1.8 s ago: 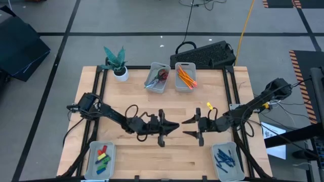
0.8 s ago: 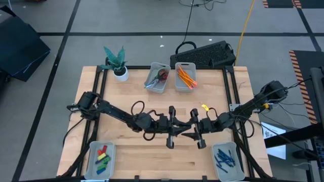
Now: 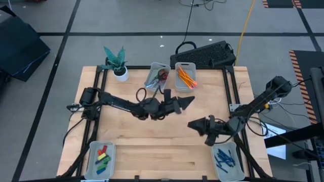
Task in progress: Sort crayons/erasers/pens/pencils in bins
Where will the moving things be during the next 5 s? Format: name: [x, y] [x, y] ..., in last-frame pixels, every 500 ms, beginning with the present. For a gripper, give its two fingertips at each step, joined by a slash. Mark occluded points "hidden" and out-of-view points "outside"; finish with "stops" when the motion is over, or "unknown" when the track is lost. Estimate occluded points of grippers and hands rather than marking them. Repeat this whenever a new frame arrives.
blue pen: hidden hidden hidden hidden hidden hidden [190, 119] [192, 140] hidden hidden [226, 154]
robot's left gripper: [194, 97]/[194, 98] [192, 97]/[192, 97] [191, 97]/[191, 97] [190, 96]/[190, 95] [190, 96]/[191, 96] [191, 98]/[192, 98] [187, 91]/[190, 94] [162, 89]/[169, 95] [146, 93]/[152, 101] [144, 108]/[148, 116] [125, 113]/[131, 119]
robot's right gripper: [187, 127]/[189, 124] [183, 114]/[184, 114] [182, 110]/[183, 111] [181, 107]/[182, 107] [181, 106]/[182, 106] [182, 110]/[182, 110] [186, 125]/[186, 125] [190, 140]/[190, 139] [221, 161]/[221, 160] [225, 156]/[226, 154] [215, 143]/[214, 136]

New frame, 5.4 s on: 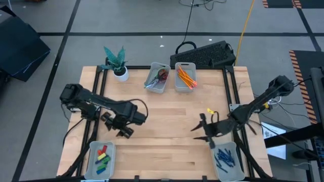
robot's left gripper: [108, 130]/[115, 135] [99, 141]/[107, 145] [126, 133]/[134, 136] [163, 89]/[168, 96] [165, 71]/[165, 71] [148, 74]/[148, 74] [123, 85]/[124, 86] [128, 94]/[128, 94] [127, 106]/[127, 106] stops
robot's right gripper: [195, 140]/[192, 133] [185, 139]/[182, 133] [185, 127]/[183, 120] [196, 109]/[196, 105] [206, 97]/[206, 96] [205, 108]/[205, 108] [201, 106]/[201, 106] stops

